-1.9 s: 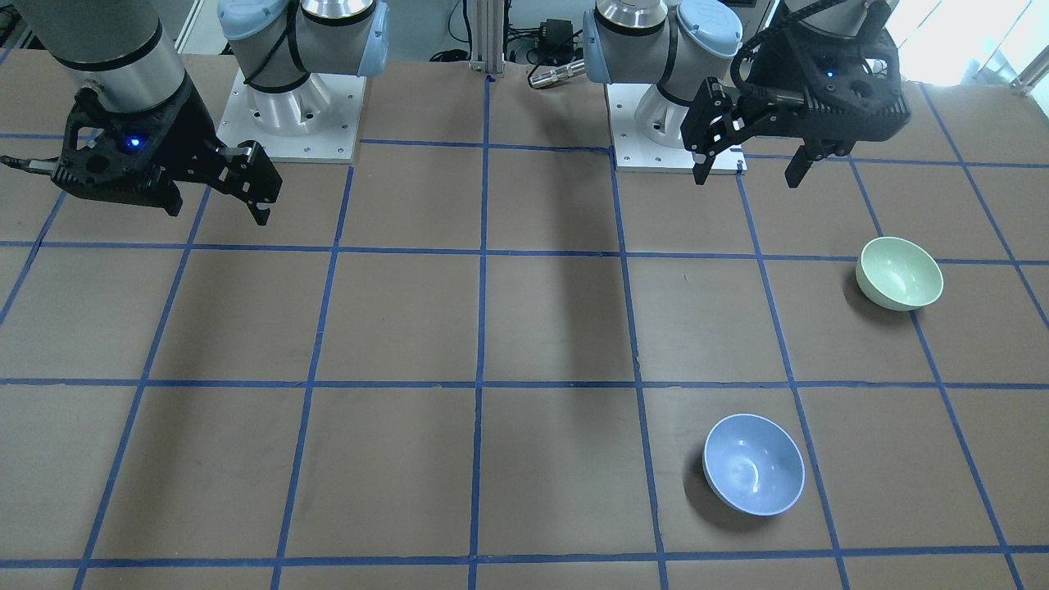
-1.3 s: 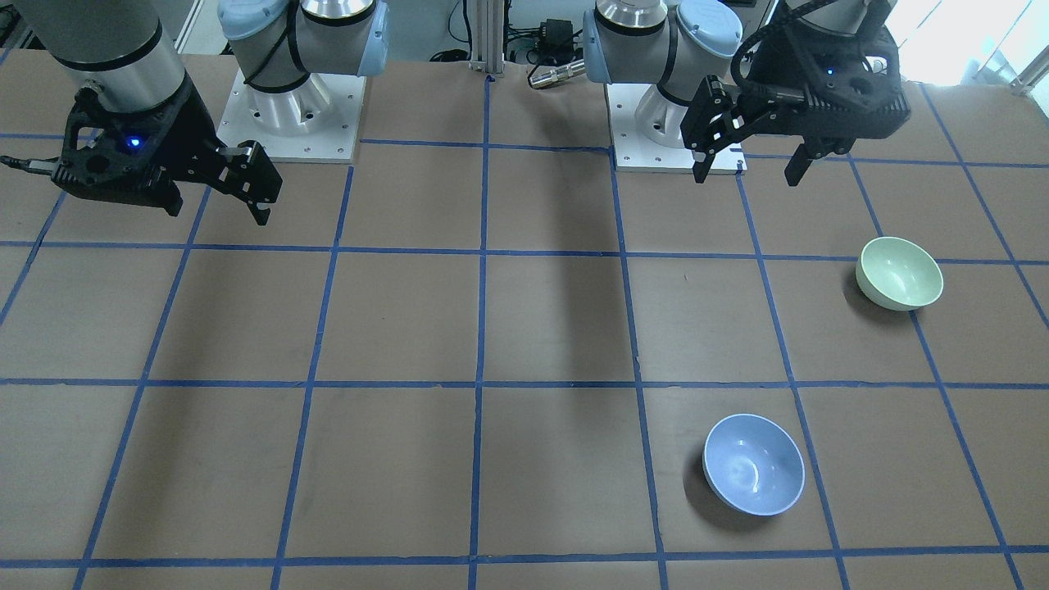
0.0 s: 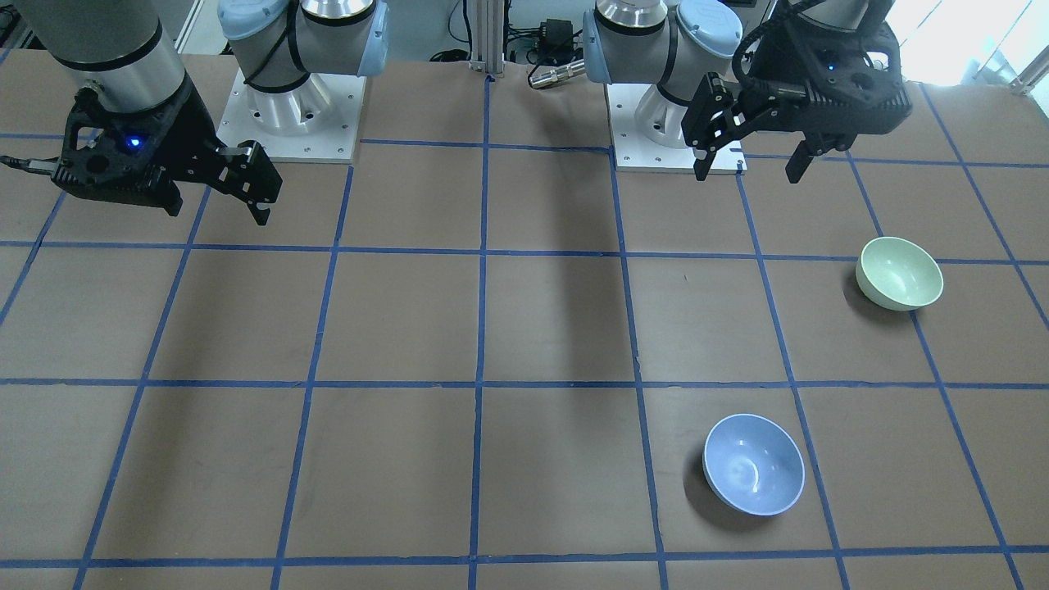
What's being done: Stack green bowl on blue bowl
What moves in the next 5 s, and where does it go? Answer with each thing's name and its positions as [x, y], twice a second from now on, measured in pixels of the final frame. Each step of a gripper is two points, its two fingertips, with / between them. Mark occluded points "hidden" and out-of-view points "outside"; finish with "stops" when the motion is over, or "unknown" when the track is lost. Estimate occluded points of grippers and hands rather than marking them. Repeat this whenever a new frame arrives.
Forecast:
robot's left gripper: [785, 179]/[700, 177] [797, 179]/[714, 177] [876, 193]/[795, 192] [956, 216]/[887, 213] [987, 239]/[928, 233] [972, 252]/[924, 244] [959, 273]/[915, 265] [944, 284]/[904, 275] [934, 289]/[896, 280] [925, 290]/[893, 282] [908, 289]/[902, 287]

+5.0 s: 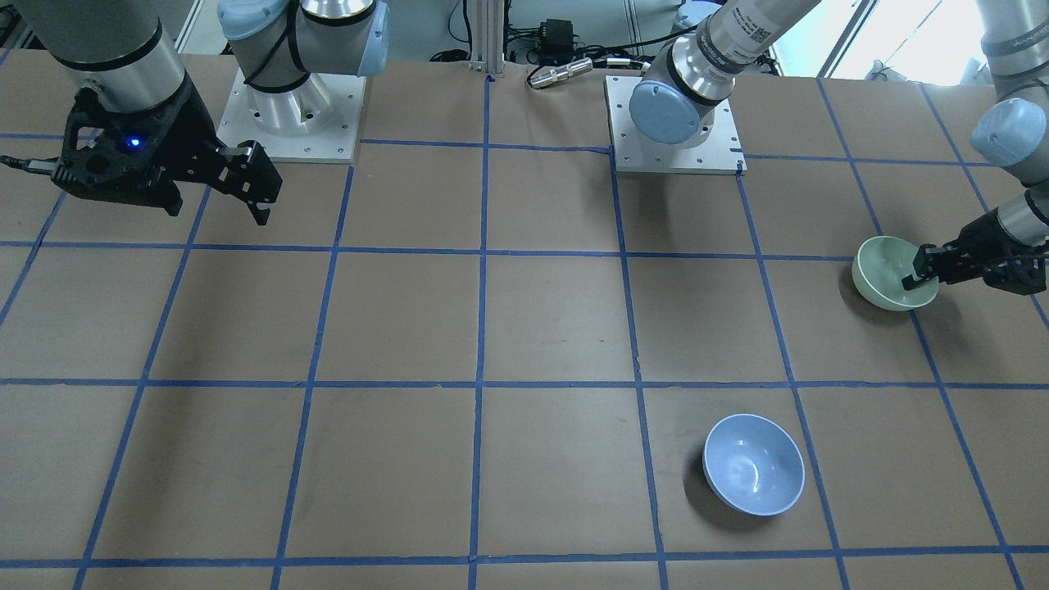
green bowl: [895, 272] [896, 272] [898, 272] [902, 282] [910, 300] [909, 322] [864, 365] [820, 408] [800, 436] [788, 459] [786, 461]
robot's left gripper: [908, 289]/[902, 287] [907, 288]/[902, 287] [910, 288]/[905, 287] [920, 286]/[916, 285] [946, 289]/[942, 288] [929, 336]/[925, 336] [862, 378]/[857, 377] [827, 420]/[823, 419] [808, 453]/[804, 453] [804, 470]/[800, 469] [803, 471]/[799, 471]

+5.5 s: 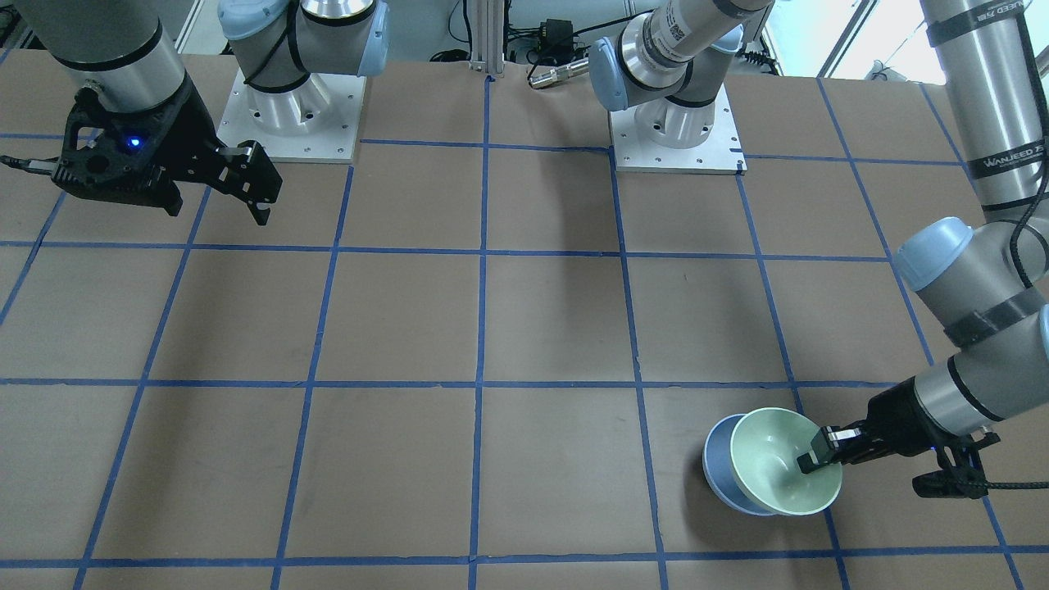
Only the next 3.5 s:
green bowl: [785, 461] [781, 464] [772, 462] [764, 461] stops
robot's left gripper: [804, 467]/[799, 467] [803, 467]/[797, 467] [825, 466]/[791, 466] [846, 435]/[791, 433] [831, 360]/[760, 359] [793, 261]/[711, 259] [757, 206]/[673, 200] [753, 206]/[671, 199]

